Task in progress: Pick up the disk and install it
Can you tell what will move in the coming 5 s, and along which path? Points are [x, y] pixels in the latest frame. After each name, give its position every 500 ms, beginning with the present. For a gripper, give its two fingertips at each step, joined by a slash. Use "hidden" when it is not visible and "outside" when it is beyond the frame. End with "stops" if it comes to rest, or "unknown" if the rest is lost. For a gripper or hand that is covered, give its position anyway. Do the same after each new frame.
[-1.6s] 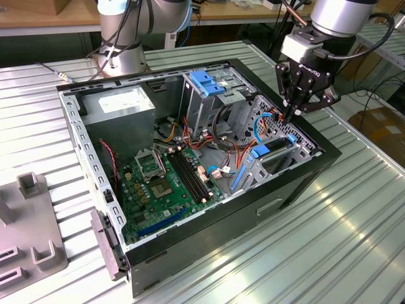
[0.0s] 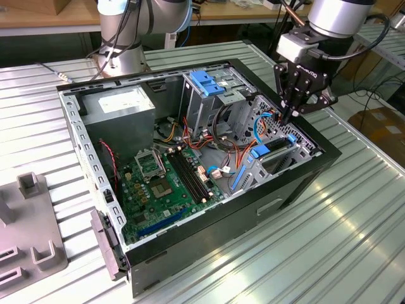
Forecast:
gripper: [286, 117]/[289, 119] [287, 118]/[289, 120] [288, 119]/[290, 121] [288, 120]/[291, 122] [289, 120]/[291, 122] [288, 121]/[291, 123] [287, 123]/[289, 125] [285, 124]/[287, 126] [284, 126]/[287, 128] [285, 129]/[287, 131] [283, 130]/[286, 132]

